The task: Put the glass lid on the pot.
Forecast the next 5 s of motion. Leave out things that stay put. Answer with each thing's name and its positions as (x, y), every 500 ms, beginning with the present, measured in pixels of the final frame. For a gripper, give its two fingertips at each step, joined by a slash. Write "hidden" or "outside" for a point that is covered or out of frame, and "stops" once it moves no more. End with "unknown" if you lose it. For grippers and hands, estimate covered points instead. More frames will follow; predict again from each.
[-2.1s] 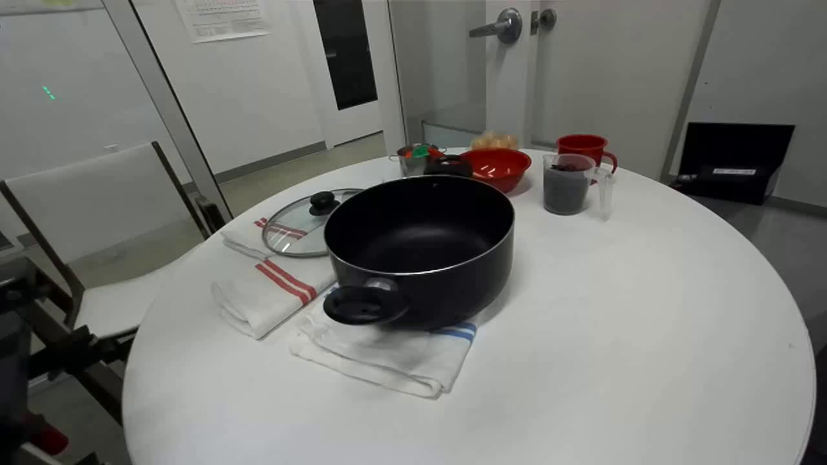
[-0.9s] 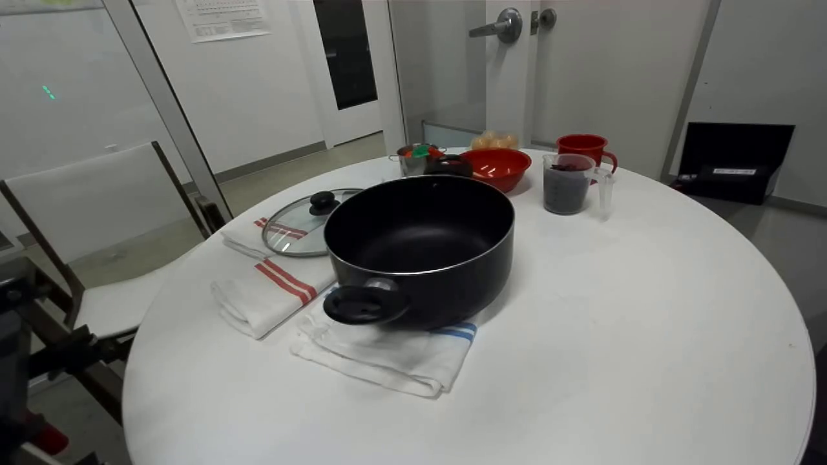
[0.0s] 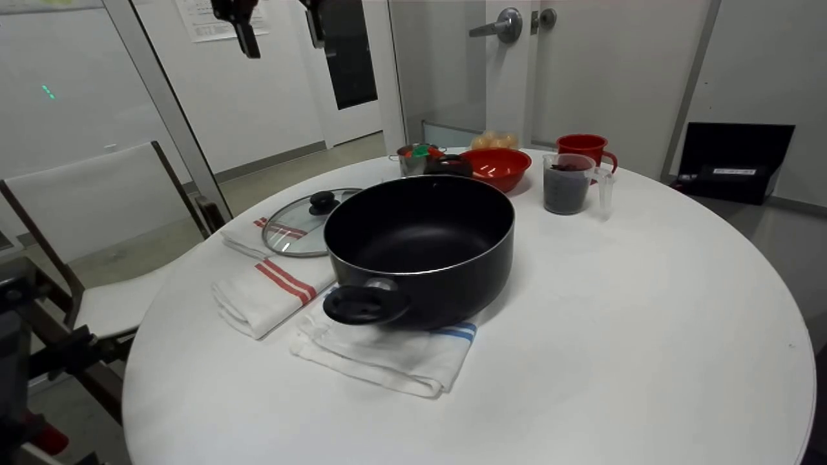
glass lid with black knob: (322, 221) (322, 221) (322, 221) (322, 221) (322, 221) (322, 221) (321, 221) (320, 221) (322, 212) (334, 177) (361, 153)
gripper: (317, 46)/(257, 57) (349, 107)/(298, 116) (346, 154)/(299, 160) (339, 181)/(292, 185) (335, 192)/(288, 195) (335, 198)/(288, 201) (336, 200)/(292, 204) (333, 202)/(309, 204) (333, 196)/(309, 198) (340, 155)/(316, 158) (364, 127)/(339, 132)

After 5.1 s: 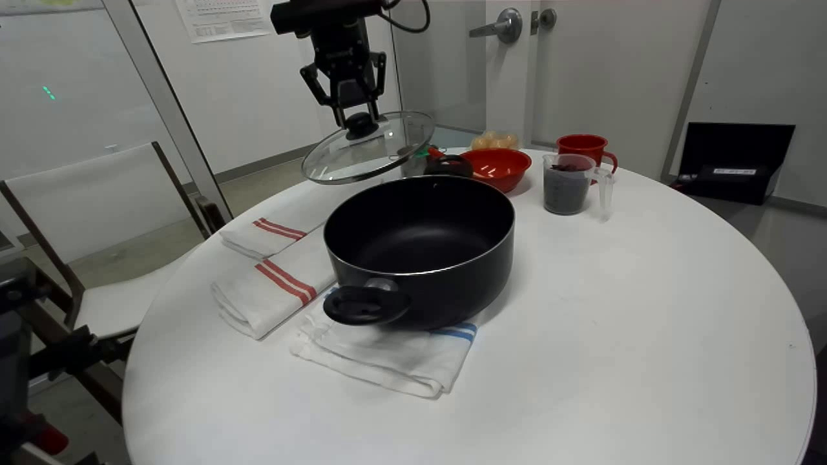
glass lid with black knob: (368, 147) (394, 147) (413, 158) (419, 172) (416, 183) (414, 195) (413, 202) (414, 207) (418, 209) stops
gripper: (373, 124)/(347, 129) (400, 119)/(371, 124) (422, 129)/(392, 131) (426, 143)/(396, 139) (421, 160)/(393, 153) (422, 167)/(394, 159) (420, 174)/(393, 166) (420, 181)/(393, 172) (426, 182)/(399, 173) stops

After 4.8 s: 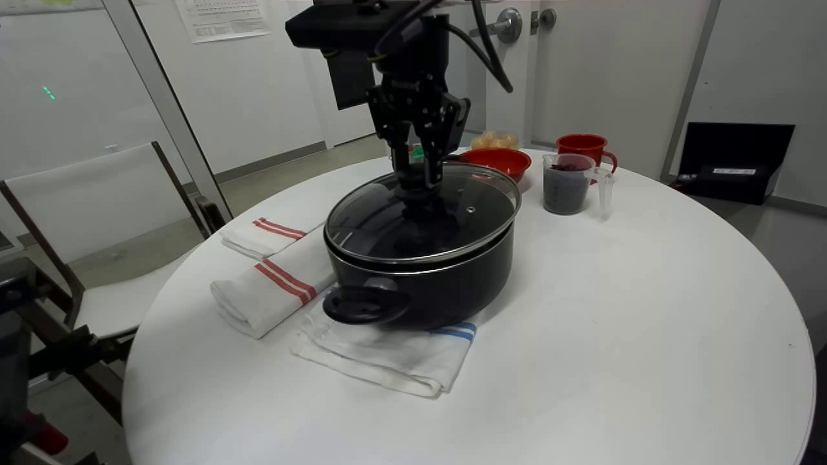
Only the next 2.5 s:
gripper: (431, 186)/(404, 176) (430, 187)/(403, 178) (427, 188)/(401, 178) (424, 188)/(398, 178) (425, 188)/(396, 177) (438, 171)/(387, 155)

